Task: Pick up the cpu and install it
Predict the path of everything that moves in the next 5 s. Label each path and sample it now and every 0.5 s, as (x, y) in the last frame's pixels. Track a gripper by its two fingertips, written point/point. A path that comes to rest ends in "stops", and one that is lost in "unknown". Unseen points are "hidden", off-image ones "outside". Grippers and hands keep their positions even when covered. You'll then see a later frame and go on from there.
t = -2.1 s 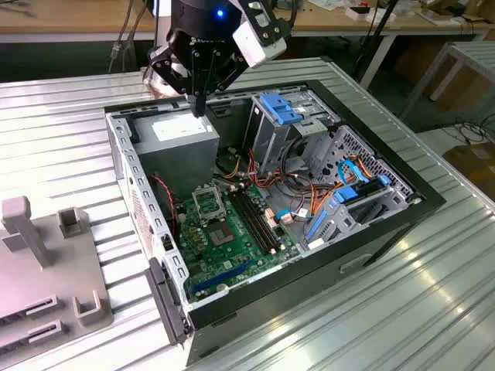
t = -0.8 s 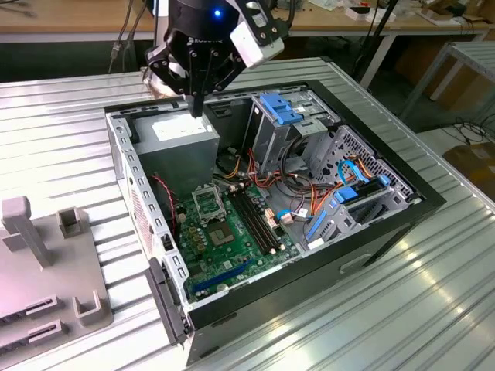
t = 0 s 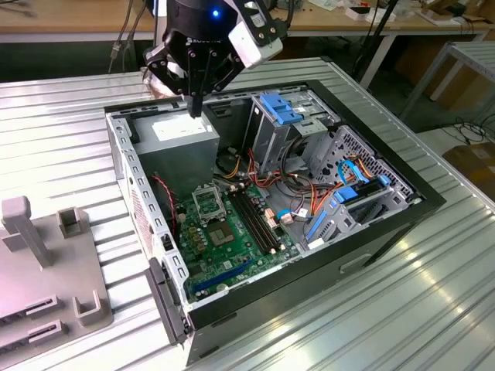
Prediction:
gripper: (195, 113)/(194, 113) (193, 114)/(193, 114) (192, 114)/(191, 114) (190, 115)/(189, 115) (186, 115)/(186, 115) (184, 115)/(184, 115) (182, 116)/(182, 116) (180, 116)/(180, 116) (177, 117)/(177, 117) (175, 117)/(174, 117) (172, 118)/(172, 118)

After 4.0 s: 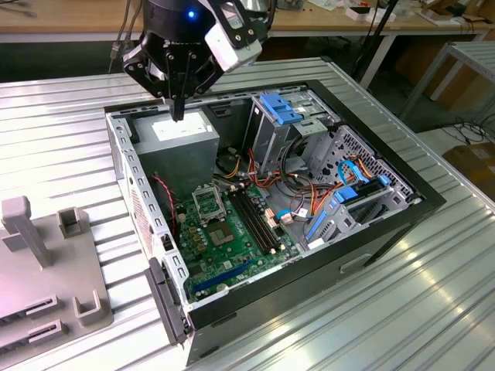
gripper: (177, 117)/(177, 117) (175, 117)/(174, 117) (172, 118)/(172, 118) (170, 118)/(170, 118) (168, 118)/(167, 118) (165, 119)/(165, 119) (163, 119)/(162, 119) (161, 119)/(160, 119) (159, 120)/(158, 120) (156, 120)/(156, 120) (154, 120)/(154, 121)

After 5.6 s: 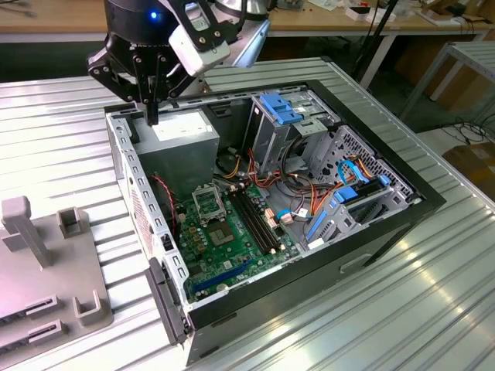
gripper: (152, 121)/(151, 121) (149, 121)/(149, 121) (147, 122)/(146, 122) (144, 122)/(144, 122) (142, 123)/(141, 123) (139, 123)/(139, 123) (136, 124)/(136, 124) (132, 127)/(132, 127) (124, 131)/(123, 131) (113, 135)/(112, 135) (113, 135)/(112, 135)

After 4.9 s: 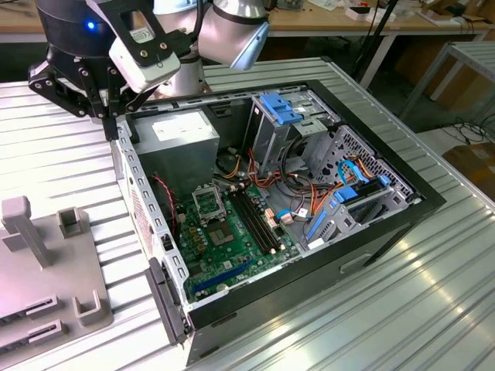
gripper: (113, 135)/(112, 135) (112, 135)/(112, 135) (110, 136)/(109, 136) (107, 136)/(107, 136) (105, 136)/(104, 136) (101, 137)/(101, 137) (96, 138)/(95, 138) (91, 139)/(91, 139) (85, 140)/(84, 140) (79, 141)/(78, 141) (73, 142)/(73, 142)

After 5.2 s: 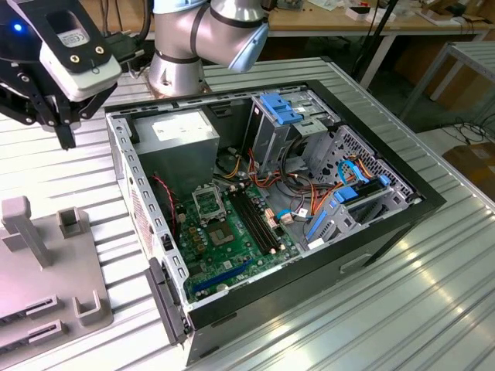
gripper: (71, 142)/(70, 142) (65, 143)/(65, 143) (61, 144)/(60, 144) (56, 145)/(55, 145) (51, 146)/(50, 146) (44, 147)/(44, 147) (38, 149)/(37, 149) (33, 151)/(32, 151) (28, 152)/(27, 152) stops

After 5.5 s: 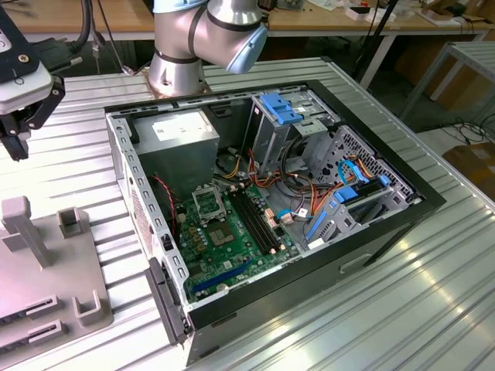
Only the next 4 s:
gripper: (23, 153)/(23, 153) (18, 154)/(18, 154) (13, 155)/(12, 155) (9, 156)/(8, 156) (4, 157)/(3, 157) outside outside outside outside

